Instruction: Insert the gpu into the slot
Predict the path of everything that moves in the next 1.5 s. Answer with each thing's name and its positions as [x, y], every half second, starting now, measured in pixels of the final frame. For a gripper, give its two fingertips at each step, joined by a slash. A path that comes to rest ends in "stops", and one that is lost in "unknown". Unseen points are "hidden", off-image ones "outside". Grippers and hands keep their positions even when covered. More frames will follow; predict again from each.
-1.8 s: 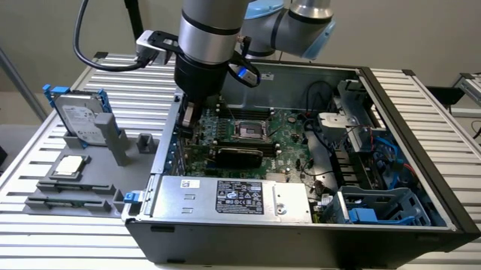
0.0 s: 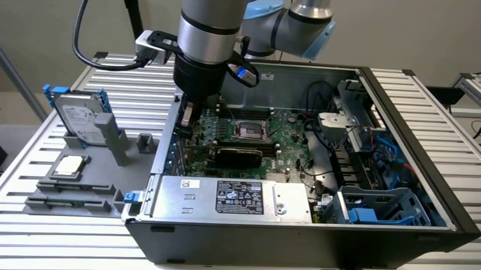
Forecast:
gripper: [186, 136]/[186, 136] [191, 133]/[191, 133] [200, 133]/[200, 133] [211, 134]/[211, 134]

